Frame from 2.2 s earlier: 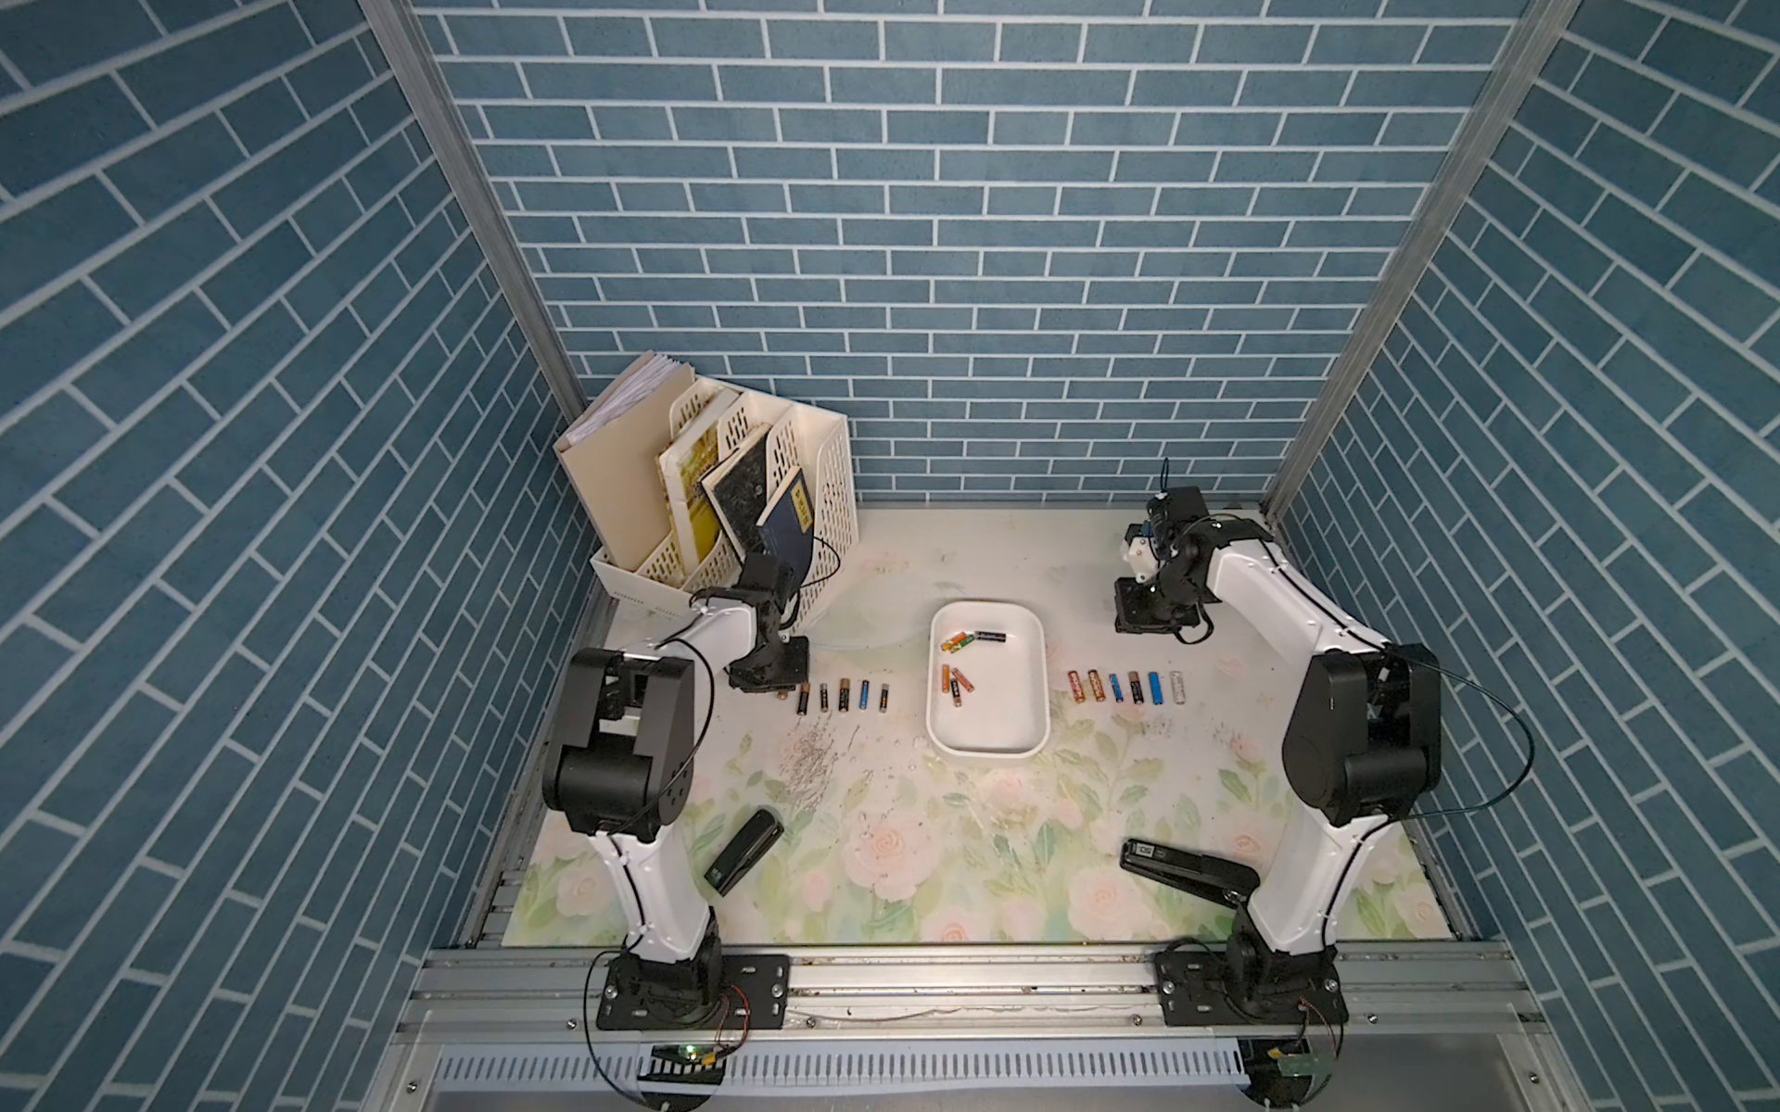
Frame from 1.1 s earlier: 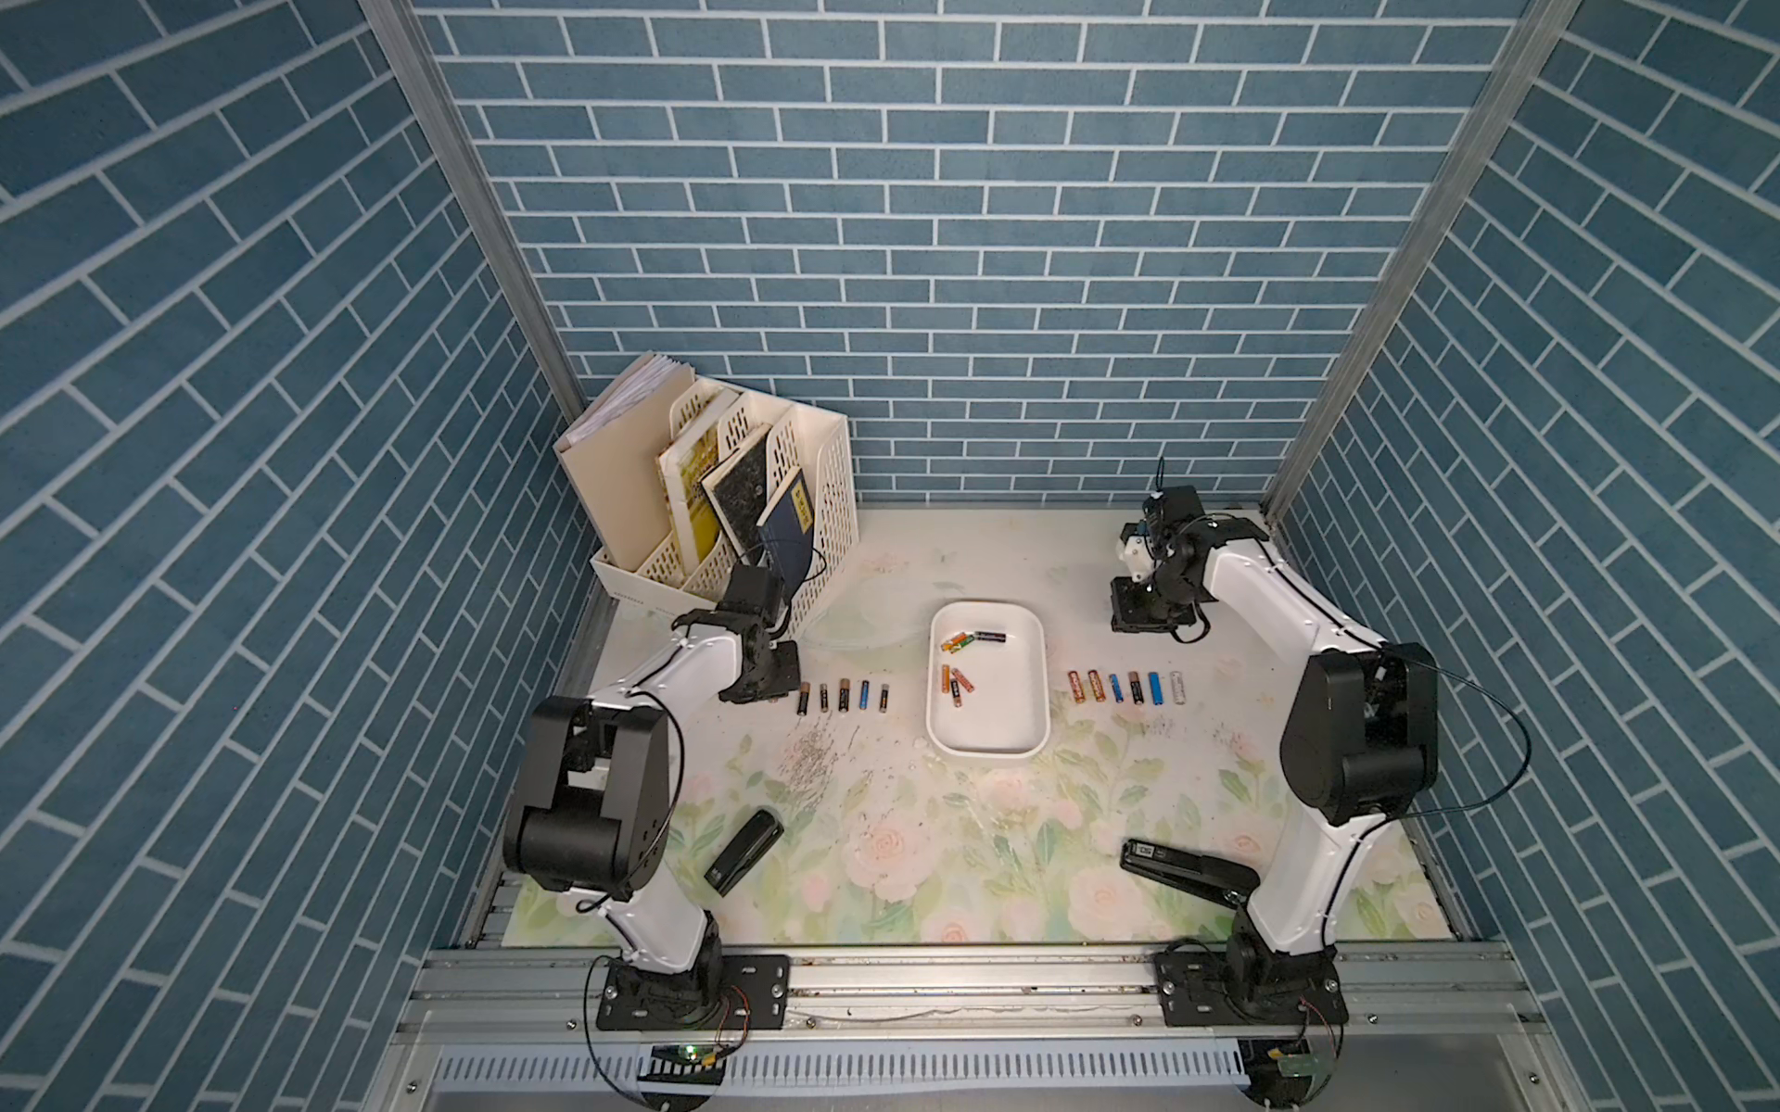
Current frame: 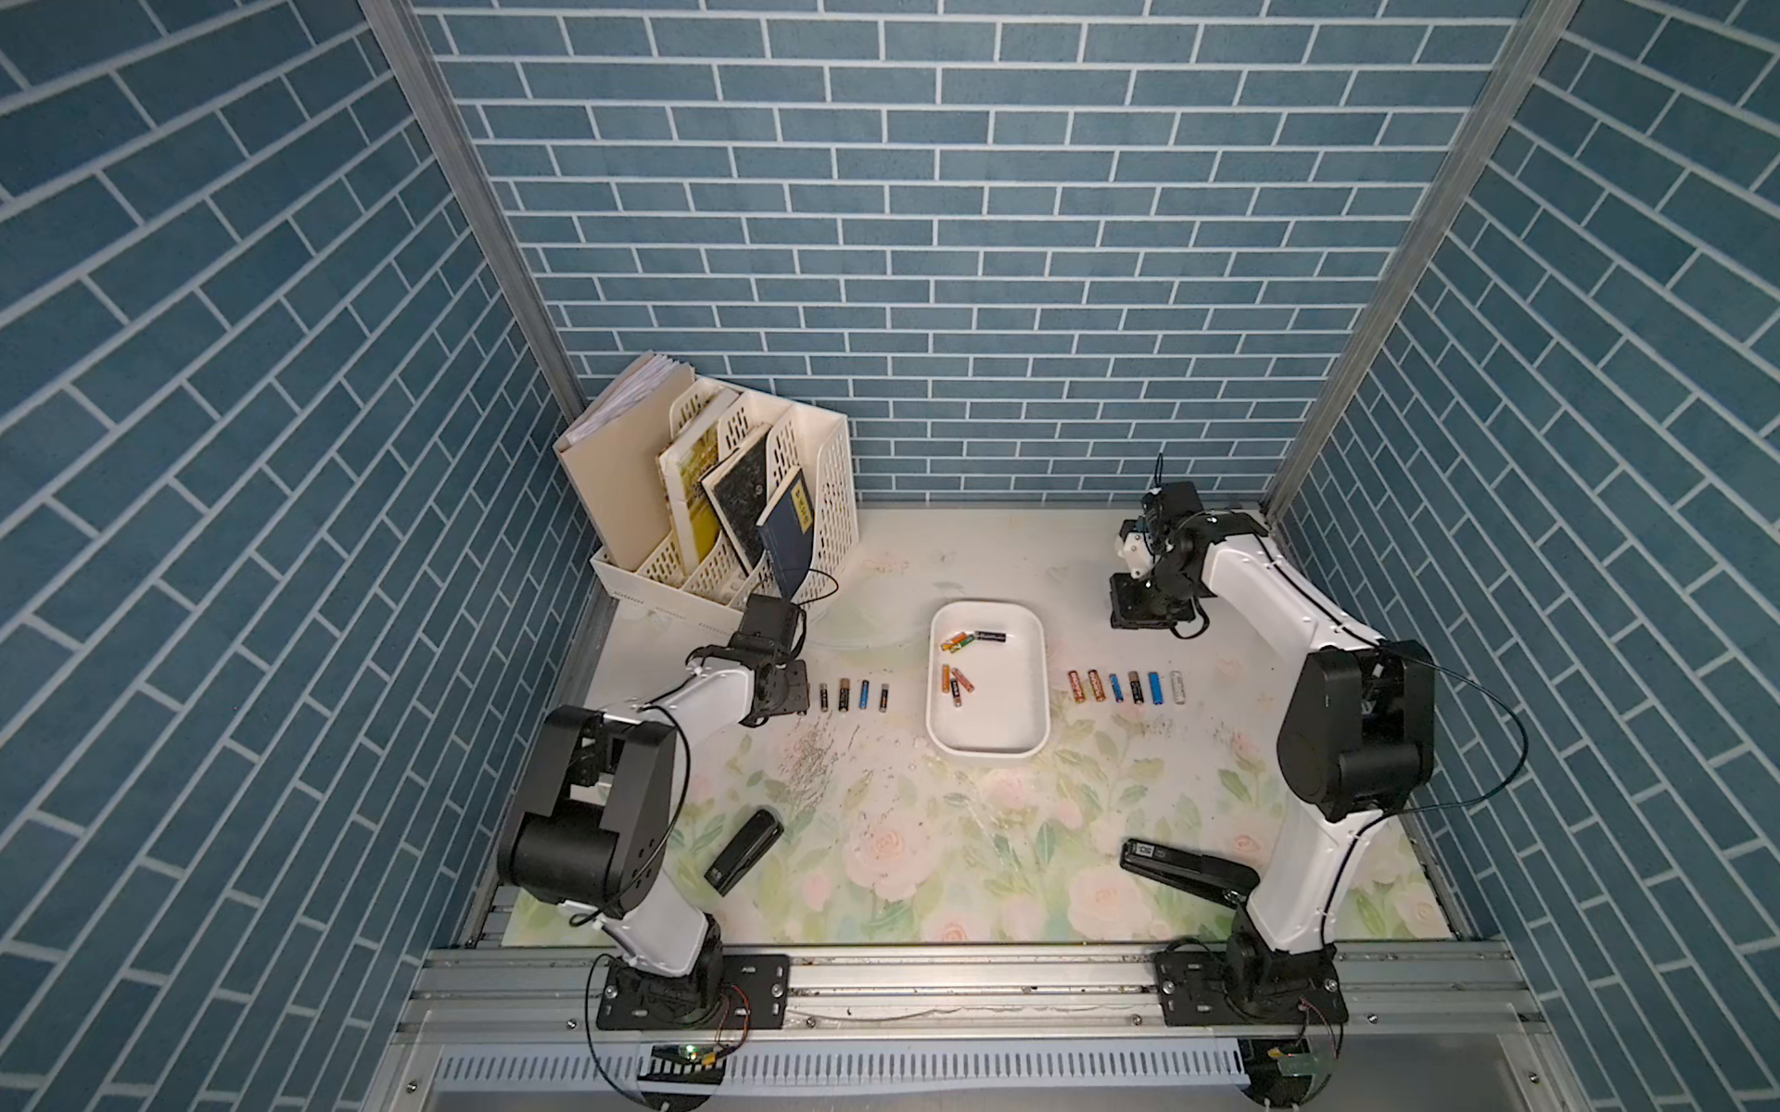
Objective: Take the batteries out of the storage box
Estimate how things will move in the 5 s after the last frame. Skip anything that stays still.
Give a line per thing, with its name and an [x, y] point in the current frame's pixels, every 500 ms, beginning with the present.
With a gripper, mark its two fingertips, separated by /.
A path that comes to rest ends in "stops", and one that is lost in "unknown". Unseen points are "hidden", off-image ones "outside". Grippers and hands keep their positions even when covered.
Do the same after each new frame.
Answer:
robot's left gripper: [773, 696]/[784, 694] [779, 700]/[789, 700] [778, 703]/[791, 702] [775, 704]/[792, 703] [773, 696]/[793, 695] [791, 621]/[820, 619] [900, 653]/[935, 652] [896, 645]/[932, 644] [883, 649]/[920, 648] stops
robot's right gripper: [1112, 624]/[1128, 624] [1112, 628]/[1127, 628] [1111, 625]/[1126, 625] [1110, 624]/[1125, 624] [1109, 624]/[1125, 624] [1108, 620]/[1124, 620] [1075, 628]/[1091, 626] [993, 651]/[1009, 647] [956, 674]/[971, 670] [958, 681]/[973, 677] [976, 678]/[988, 674]

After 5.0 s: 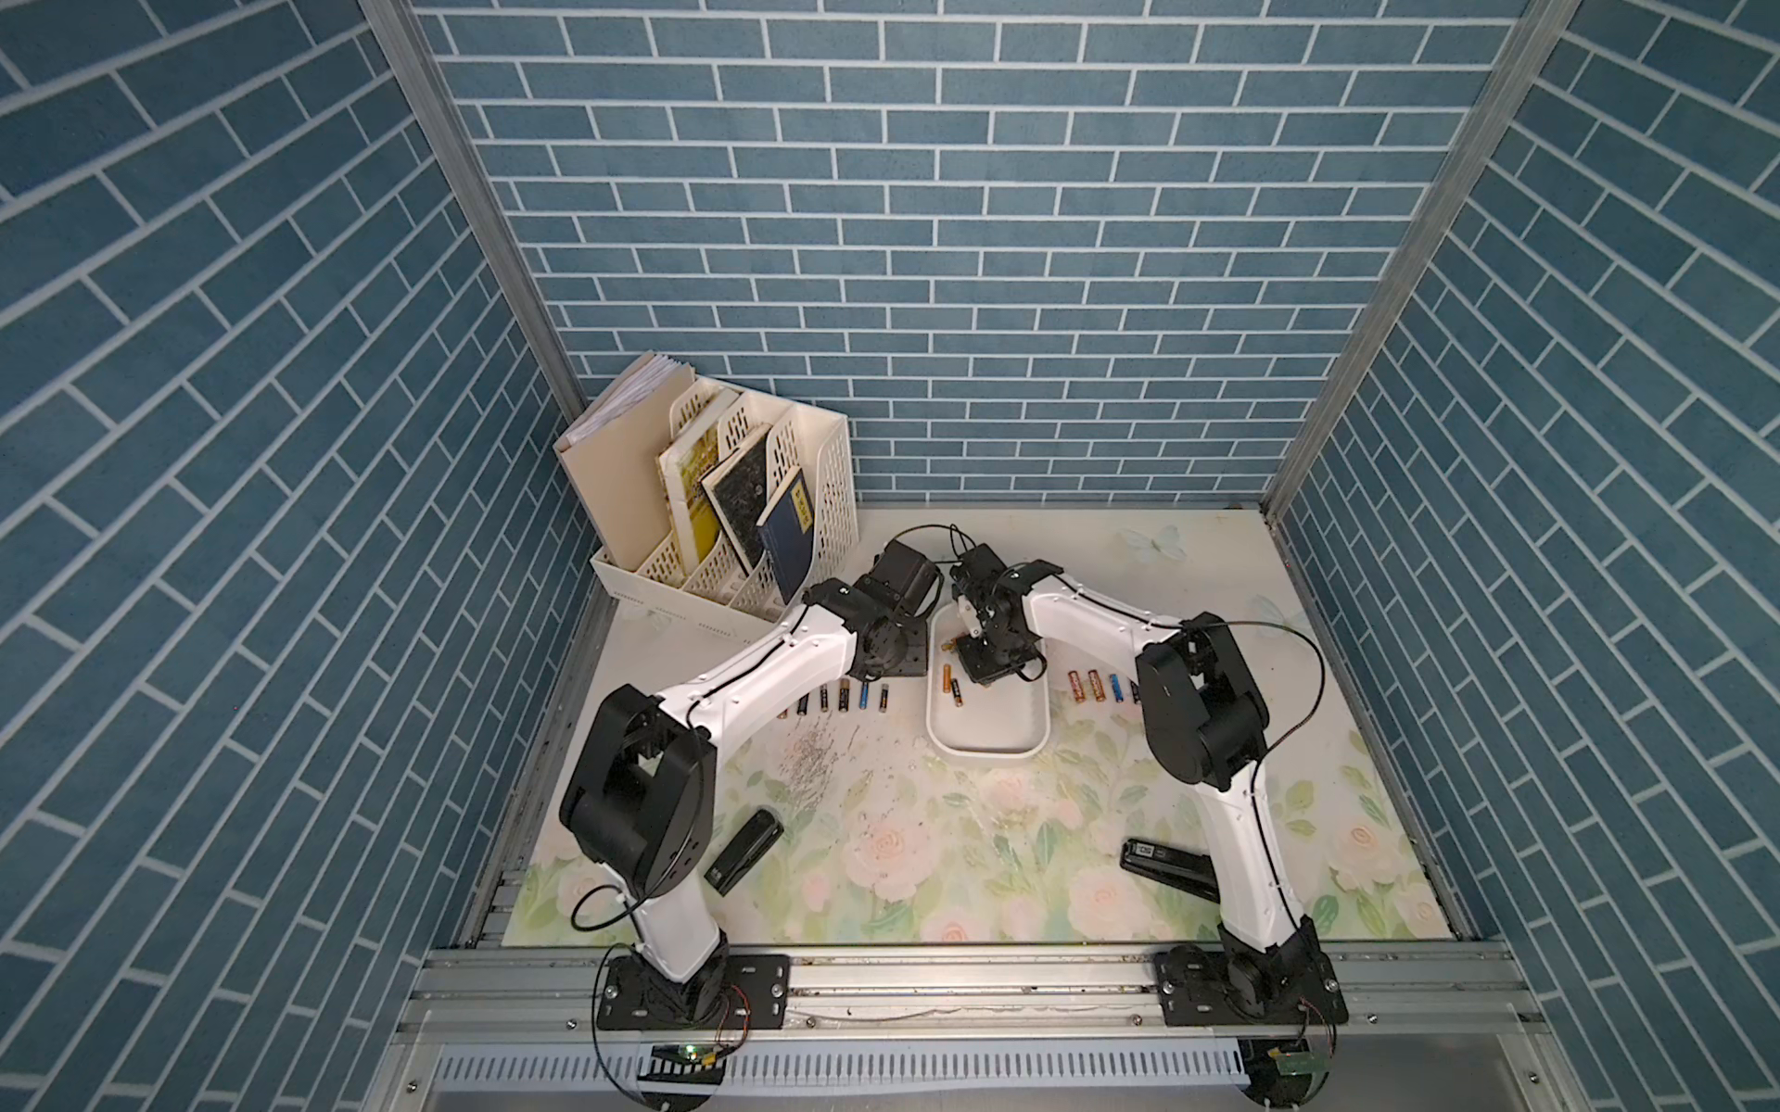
robot's left gripper: [879, 657]/[915, 657] [878, 660]/[915, 660] [878, 664]/[915, 664] [882, 665]/[918, 665] [887, 662]/[924, 661] [887, 663]/[923, 663] [889, 663]/[925, 663] [890, 664]/[926, 664] [890, 664]/[926, 664] [896, 653]/[933, 653] [929, 647]/[966, 651]
robot's right gripper: [976, 678]/[988, 674] [978, 678]/[984, 676] [976, 678]/[981, 676] [999, 636]/[1004, 634] [1087, 667]/[1093, 667] [1091, 741]/[1097, 742] [1081, 748]/[1087, 748] [1080, 749]/[1089, 750] [1079, 749]/[1093, 749] [1074, 722]/[1092, 722] [1071, 663]/[1090, 664]

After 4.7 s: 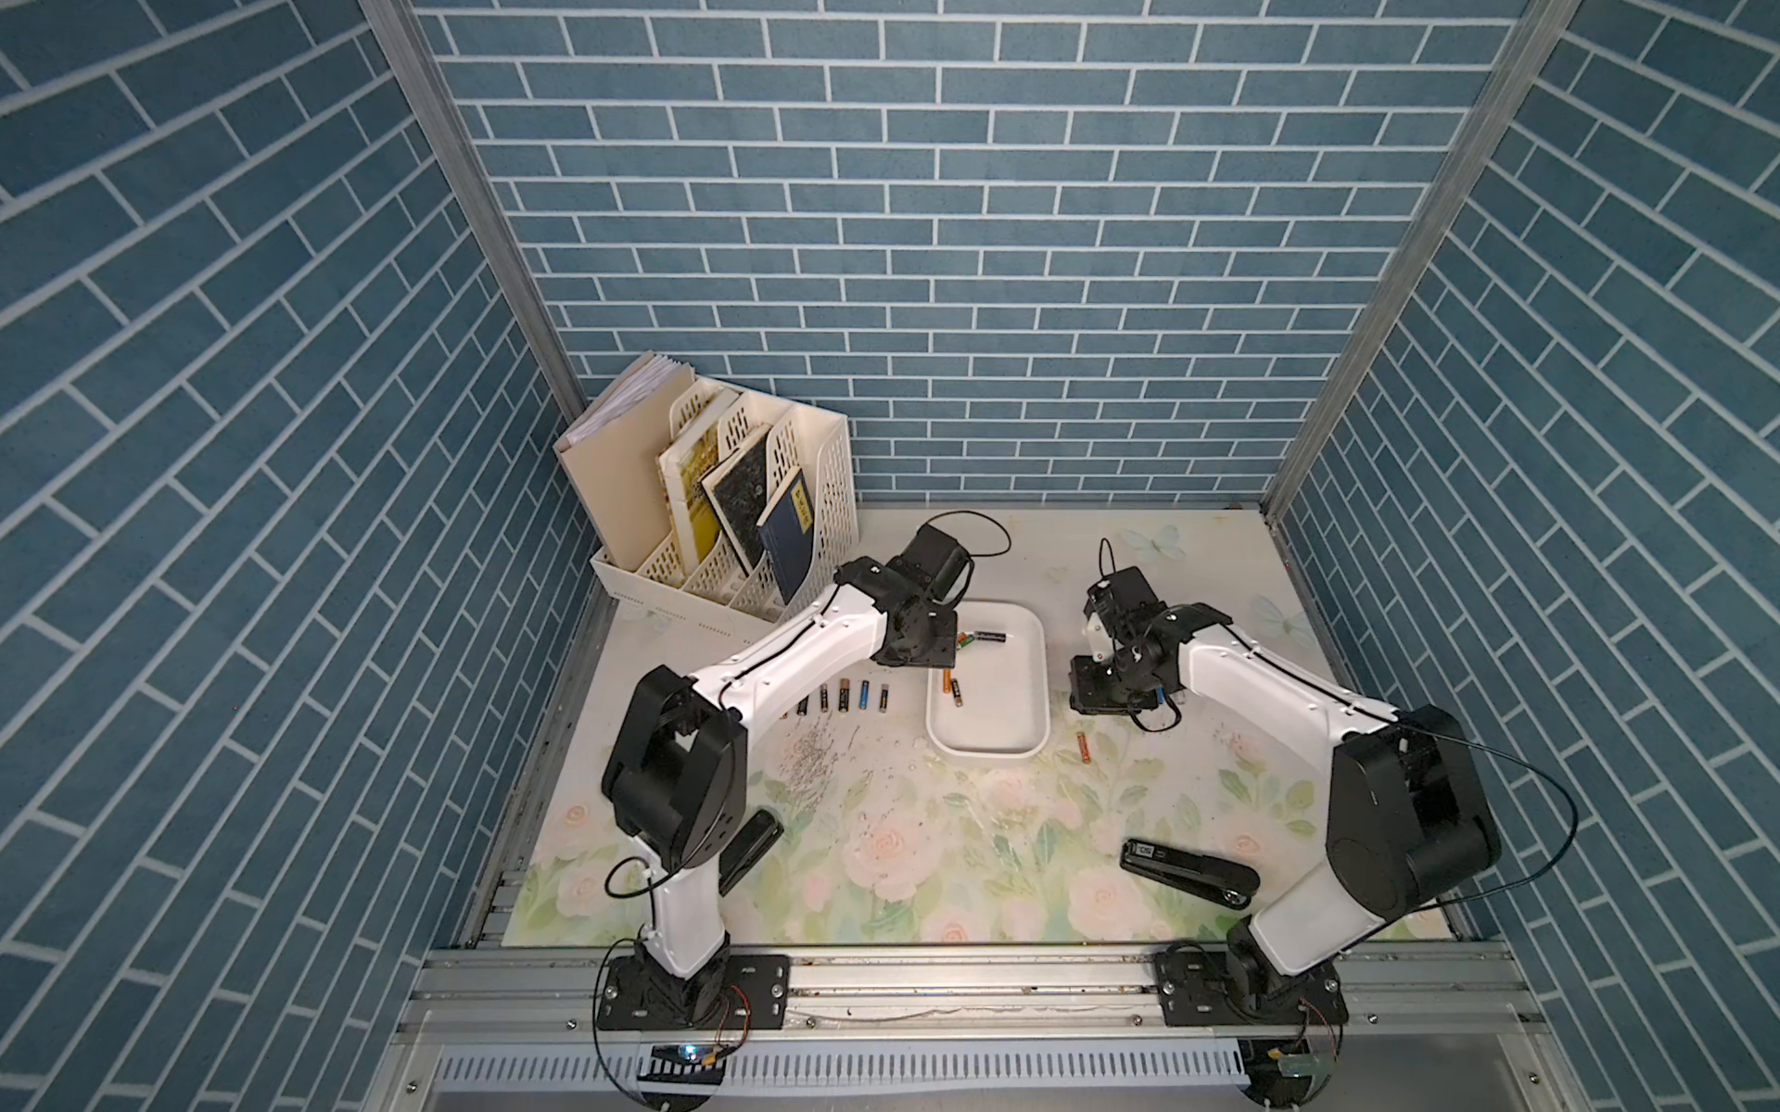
robot's left gripper: [910, 651]/[946, 653] [930, 652]/[967, 657] [956, 672]/[980, 677] [954, 694]/[969, 698] [957, 698]/[970, 701] [964, 694]/[978, 697] [971, 694]/[979, 695] [974, 670]/[982, 670] [909, 688]/[917, 688] [882, 746]/[890, 745] [886, 752]/[894, 752]
robot's right gripper: [1074, 703]/[1094, 704] [1065, 656]/[1085, 656] [1076, 652]/[1095, 652] [1086, 655]/[1104, 655] stops

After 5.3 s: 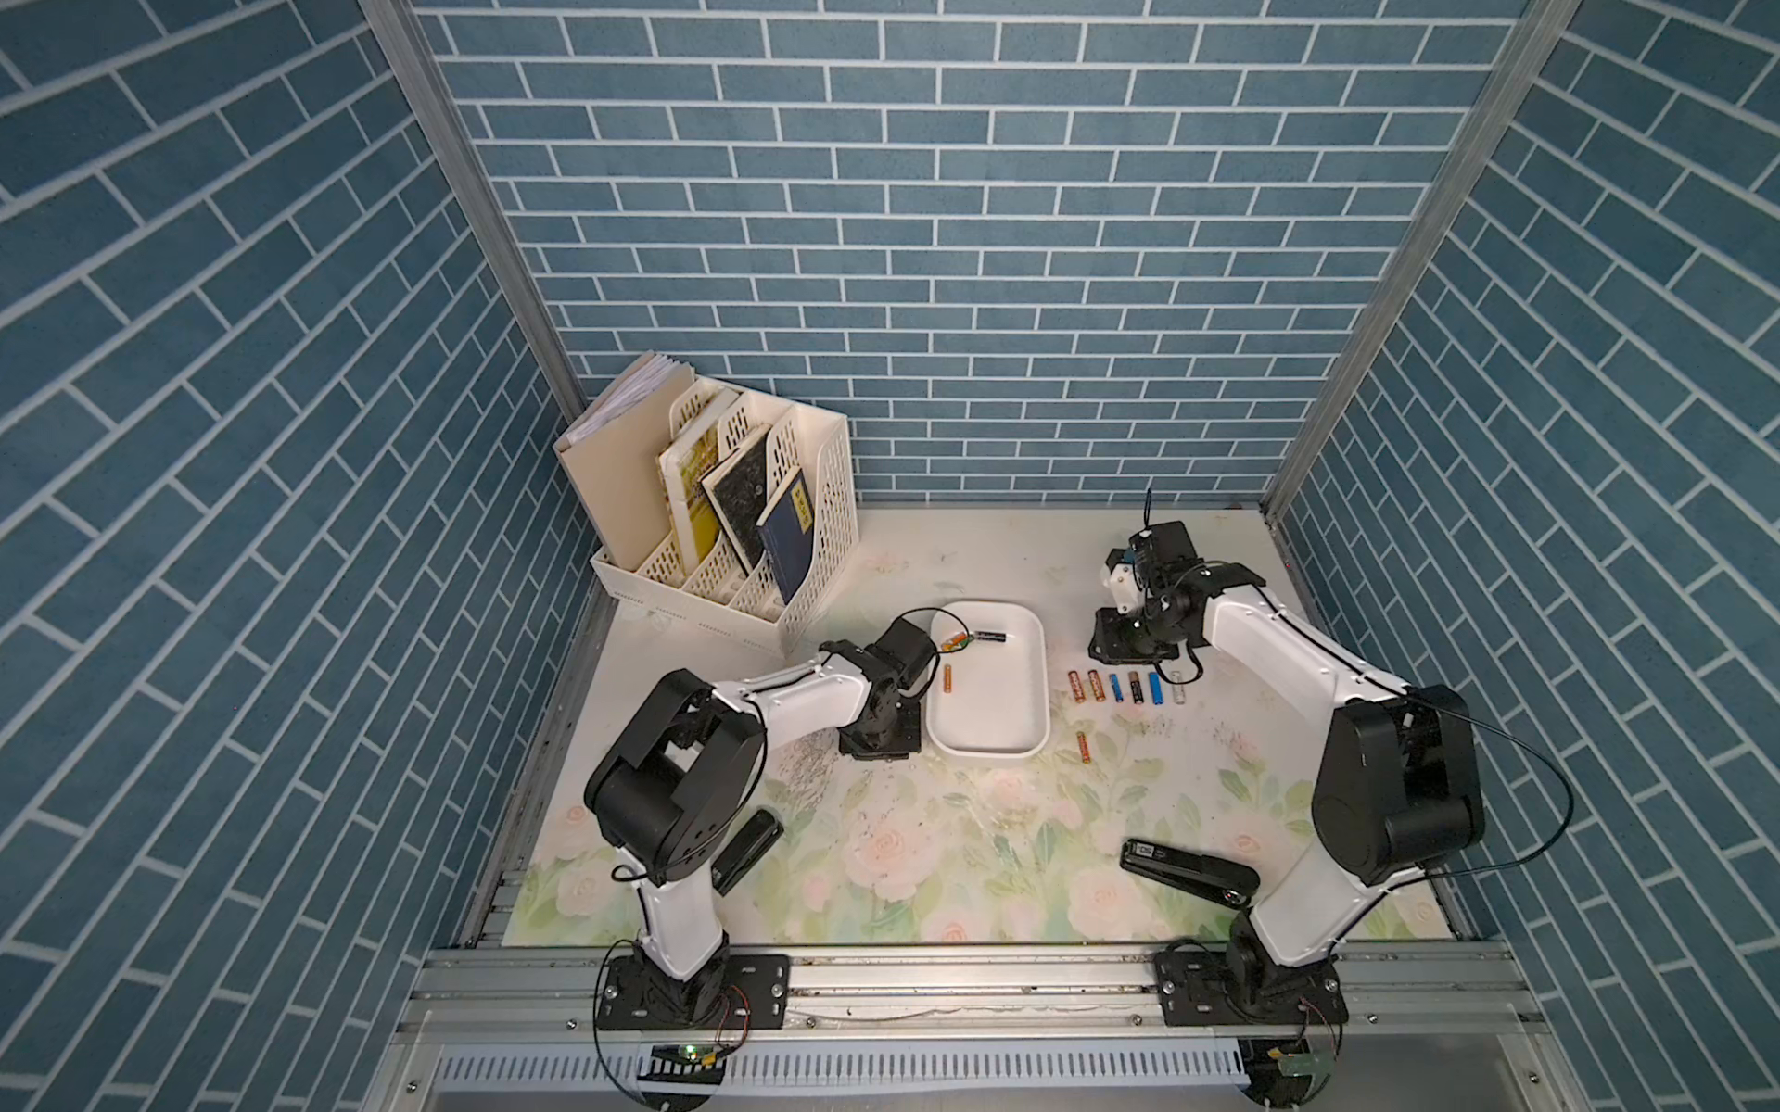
robot's left gripper: [884, 752]/[899, 751] [882, 736]/[901, 735] [853, 706]/[875, 705] stops
robot's right gripper: [1090, 653]/[1109, 653] [1035, 643]/[1053, 641] [965, 673]/[983, 671] [940, 674]/[958, 671] [949, 680]/[965, 676] [954, 678]/[960, 676] [955, 684]/[961, 682] [1003, 658]/[1009, 656] [1094, 713]/[1101, 713] [1105, 746]/[1112, 746] [1100, 747]/[1105, 748]

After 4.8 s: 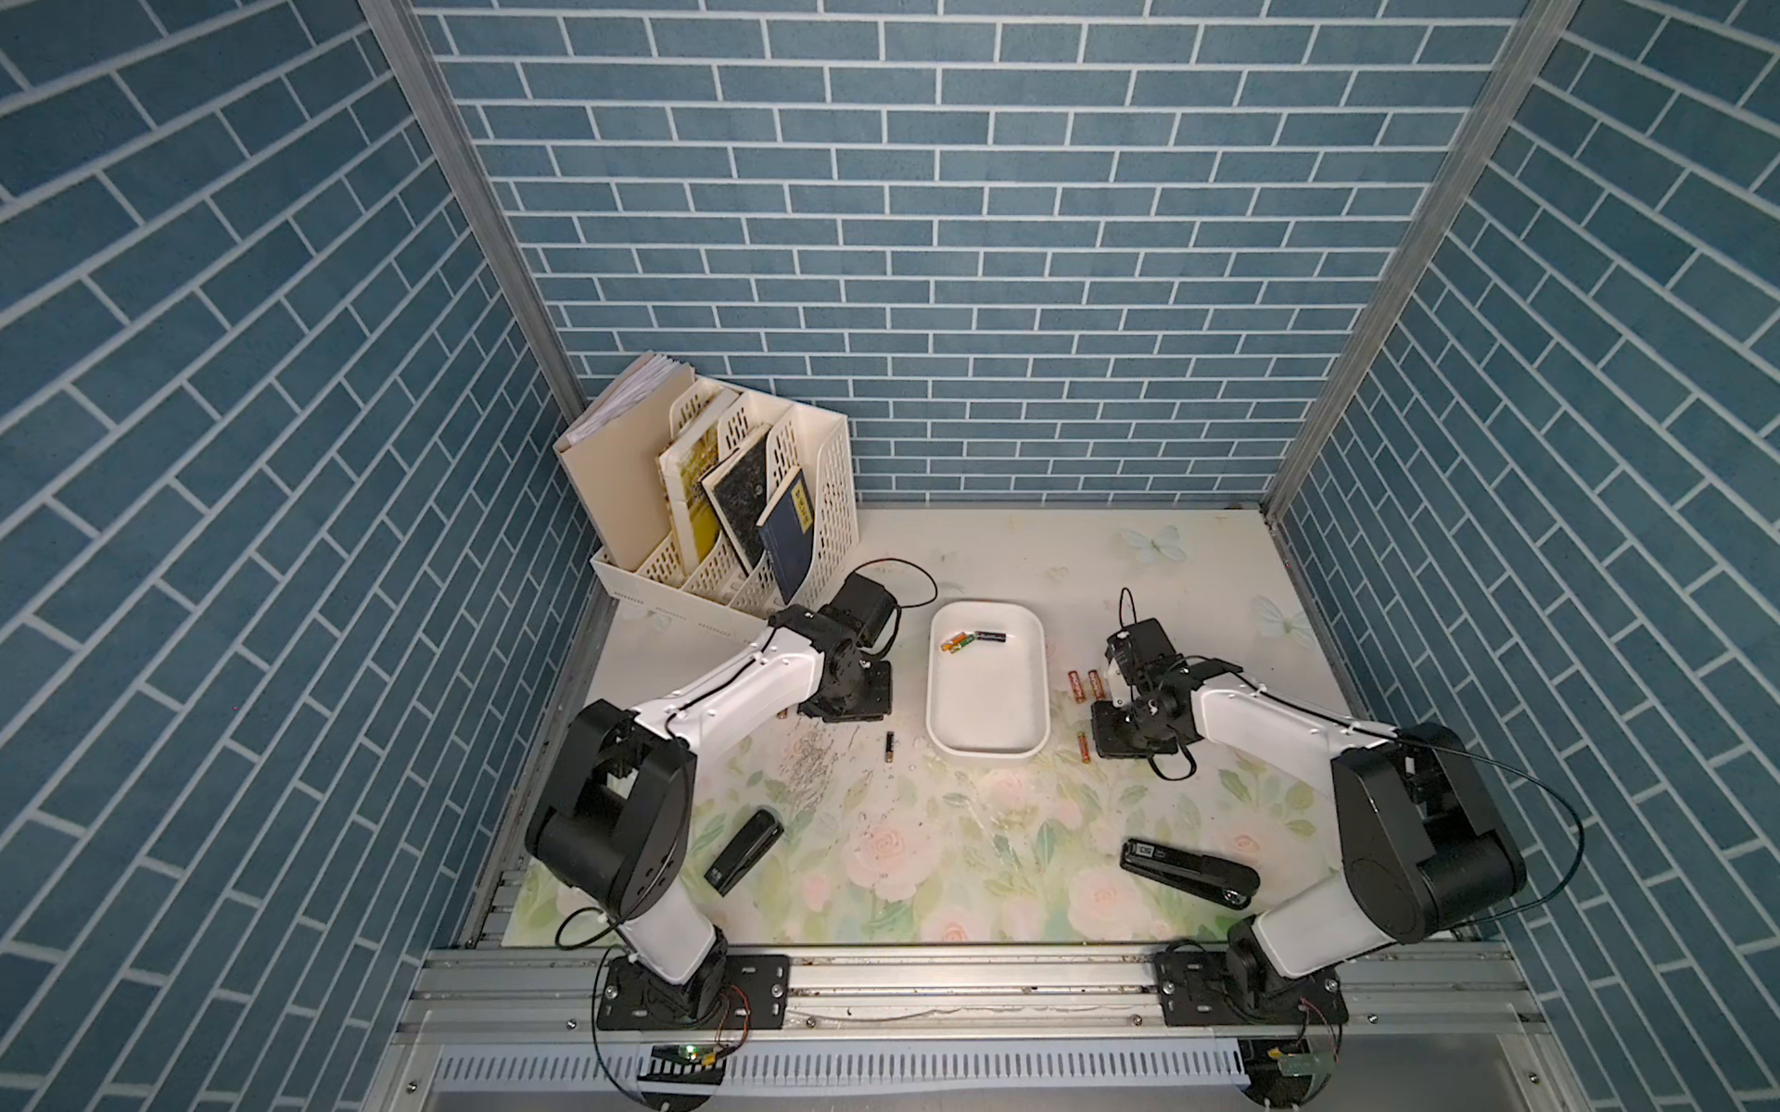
robot's left gripper: [855, 711]/[877, 710] [856, 711]/[877, 710] [856, 711]/[878, 710] [882, 682]/[905, 682] [933, 640]/[955, 645] [956, 639]/[976, 647] [959, 640]/[979, 649] [969, 647]/[976, 650] [975, 655]/[982, 658] [968, 647]/[976, 649] [910, 662]/[919, 664]
robot's right gripper: [1103, 744]/[1109, 744] [1098, 747]/[1106, 747] [1096, 746]/[1108, 746] [1096, 736]/[1109, 736] [1094, 716]/[1108, 717] [1095, 713]/[1109, 714] [1092, 693]/[1105, 695] [1092, 694]/[1107, 695] [1092, 694]/[1107, 695] [1088, 693]/[1102, 695] [1080, 682]/[1093, 683]

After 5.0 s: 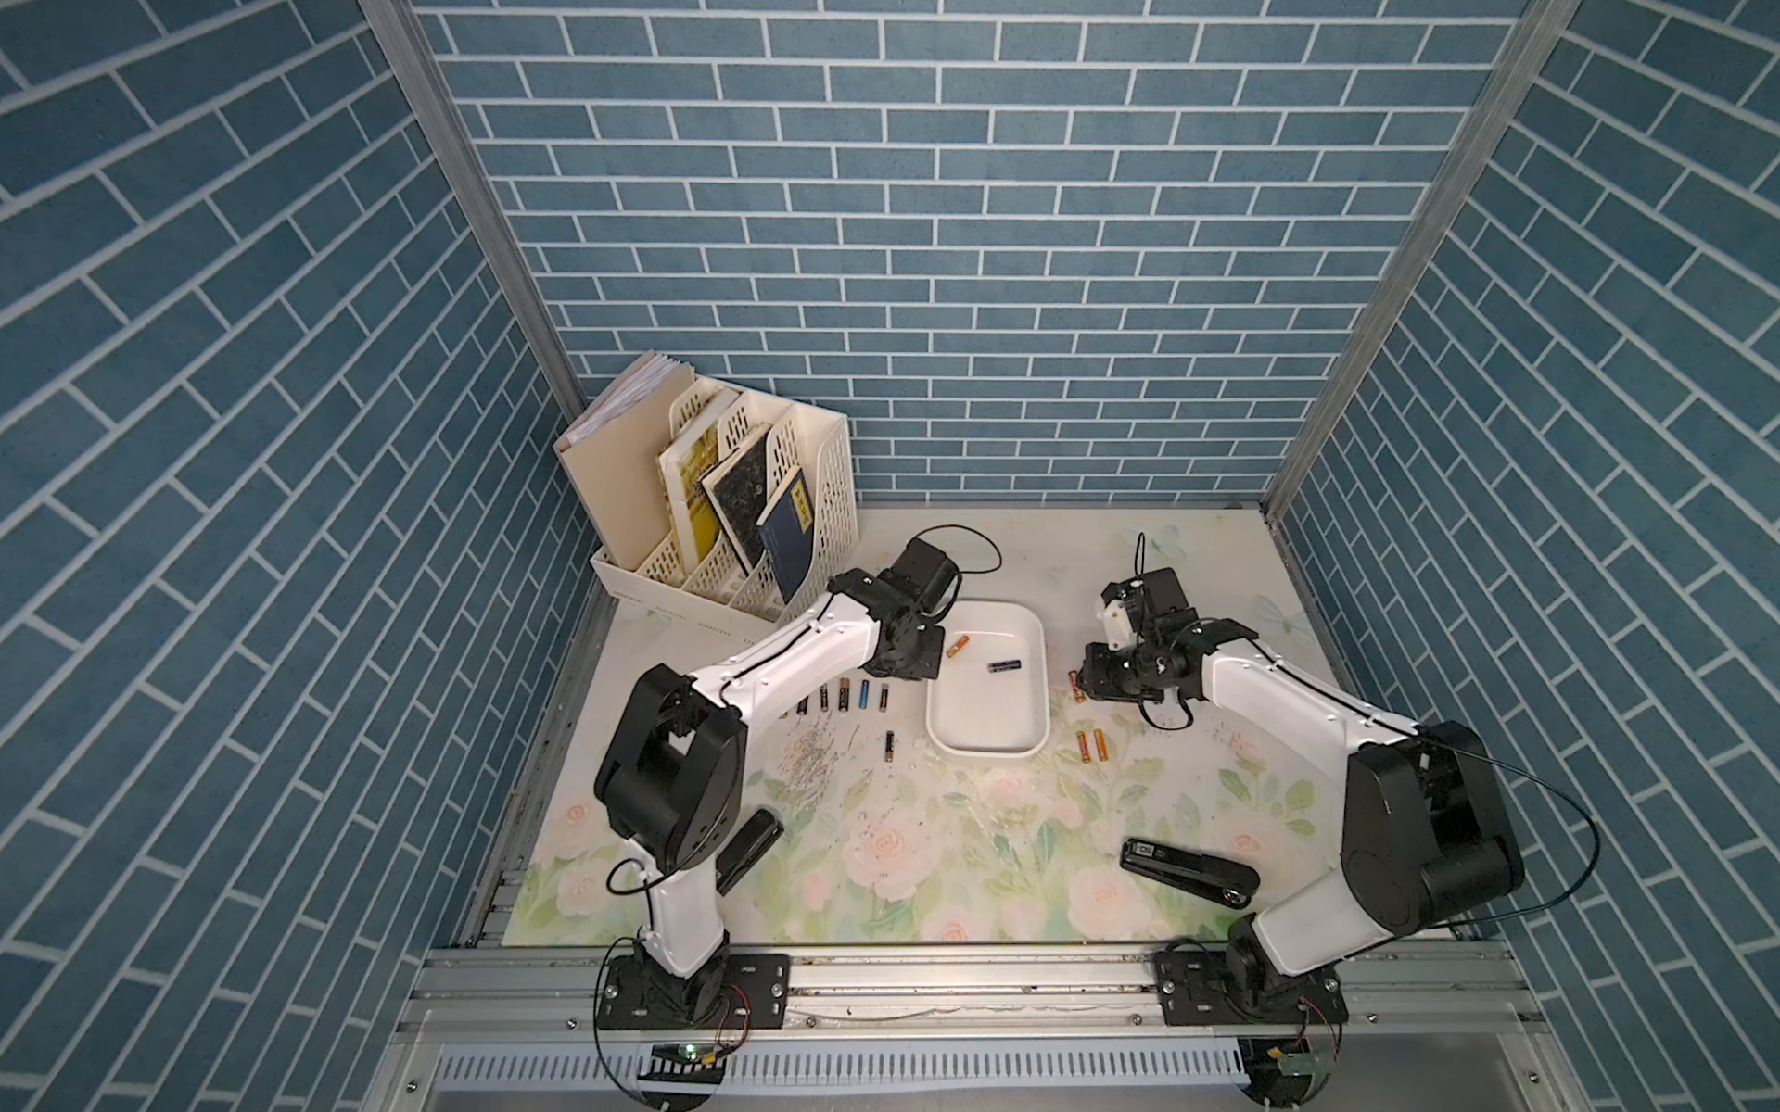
robot's left gripper: [906, 663]/[915, 665] [859, 721]/[870, 721] [866, 733]/[876, 733] [864, 745]/[875, 744] [860, 747]/[878, 746] [862, 727]/[882, 726] stops
robot's right gripper: [1080, 682]/[1093, 683] [1078, 678]/[1092, 679] [1078, 678]/[1092, 680] [1078, 680]/[1091, 681] [1077, 681]/[1091, 682] [1032, 642]/[1049, 638] [985, 652]/[1008, 637] [988, 668]/[1009, 650] [993, 667]/[1003, 659] [992, 665]/[997, 661] [999, 630]/[1006, 627]

